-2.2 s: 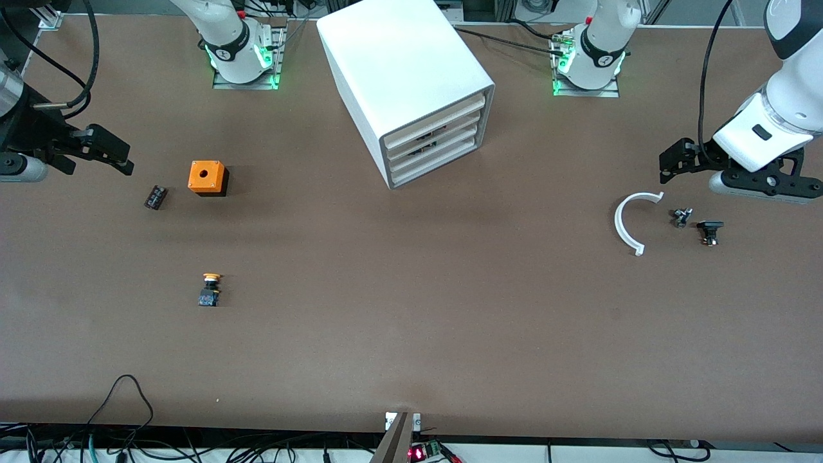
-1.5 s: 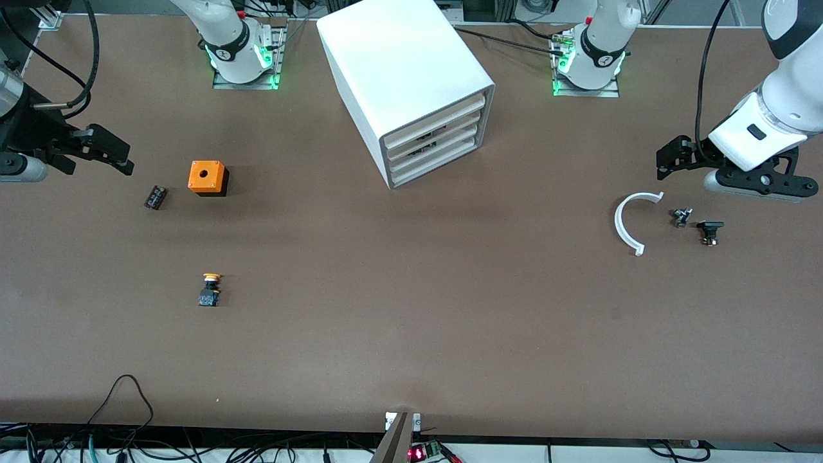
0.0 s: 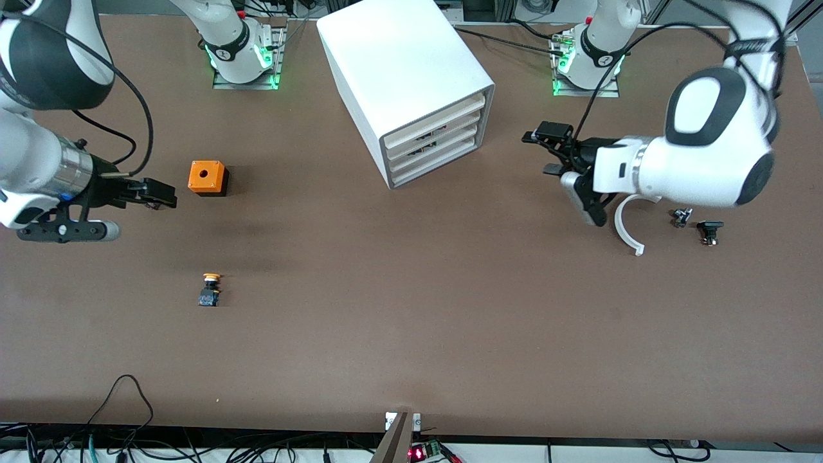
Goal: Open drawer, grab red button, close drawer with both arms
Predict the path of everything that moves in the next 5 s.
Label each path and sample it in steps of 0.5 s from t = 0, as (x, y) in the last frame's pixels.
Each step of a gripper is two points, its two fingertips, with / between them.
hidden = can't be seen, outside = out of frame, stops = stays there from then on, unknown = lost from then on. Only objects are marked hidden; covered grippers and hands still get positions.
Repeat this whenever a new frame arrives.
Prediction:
white drawer: (435, 131) (435, 131) (435, 131) (435, 131) (435, 131) (436, 134) (440, 142) (444, 150) (447, 156) (450, 161) (451, 163)
red push button: hidden hidden hidden hidden hidden hidden hidden (450, 163) (454, 172) (460, 181) (463, 185)
robot's left gripper: (524, 138)/(543, 167) (500, 130)/(503, 155) (477, 125)/(477, 145) (461, 120)/(461, 133) (456, 116)/(456, 122) (455, 118)/(455, 121) (459, 127)/(460, 130) (473, 151)/(473, 153) (480, 167)/(480, 169) (488, 177)/(488, 180) (490, 177)/(491, 187)
robot's right gripper: (126, 203)/(172, 203) (142, 212)/(185, 212) (163, 224)/(205, 226) (196, 228)/(237, 233) (220, 226)/(261, 237) (255, 227)/(294, 243) (288, 227)/(324, 249) (332, 221)/(363, 249) (381, 202)/(410, 231) (421, 177)/(446, 206) (436, 173)/(457, 203)

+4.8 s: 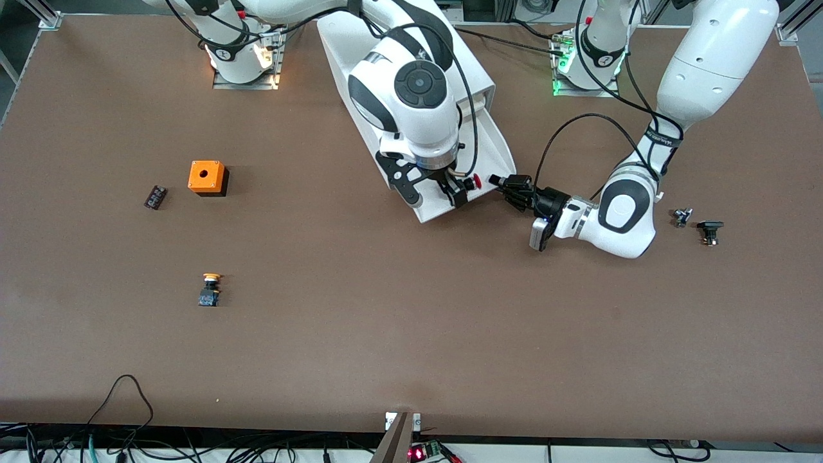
white drawer: (451, 163) (451, 163) (451, 163) (451, 163) (451, 163) (451, 163) (451, 163) (451, 163) (451, 163) (448, 156) (441, 143)
red push button: (463, 185) (463, 185) (463, 185) (452, 193) (433, 205) (390, 227) (310, 259) (252, 278) (243, 292) stops
robot's left gripper: (489, 179)/(489, 182) (495, 178)/(496, 193) (517, 177)/(527, 196) (566, 196)/(593, 213) (600, 189)/(638, 204) (607, 191)/(647, 202) (536, 213)/(575, 209) (480, 217)/(514, 203) (462, 213)/(494, 197) (450, 201)/(482, 187) (435, 179)/(468, 167)
robot's right gripper: (430, 172)/(453, 202) (443, 174)/(464, 203) (448, 176)/(465, 200) (454, 183)/(463, 195) (448, 186)/(460, 197) (374, 232)/(389, 240) (293, 270)/(310, 272) (237, 288)/(254, 288) (232, 301)/(247, 300) (231, 301)/(245, 301) (223, 303)/(252, 302)

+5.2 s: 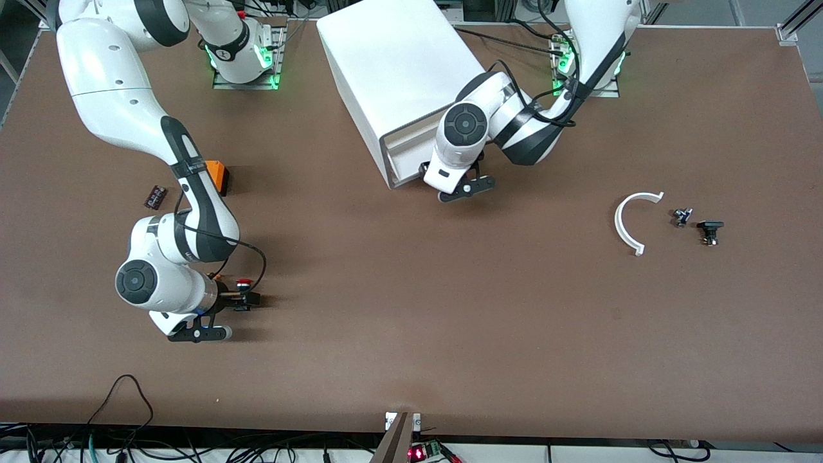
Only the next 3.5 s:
robot's left gripper: (431, 174)/(464, 163) (420, 160)/(453, 150) (417, 154)/(450, 144) (420, 161)/(454, 152) (500, 183)/(540, 183) (626, 181)/(673, 188) (664, 176)/(715, 180) (672, 172)/(723, 174)
robot's right gripper: (219, 304)/(253, 303) (174, 300)/(212, 301) (153, 276)/(193, 278) (129, 237)/(173, 239) (103, 198)/(151, 201) (82, 182)/(134, 185) (83, 179)/(135, 177) (77, 180)/(130, 177)

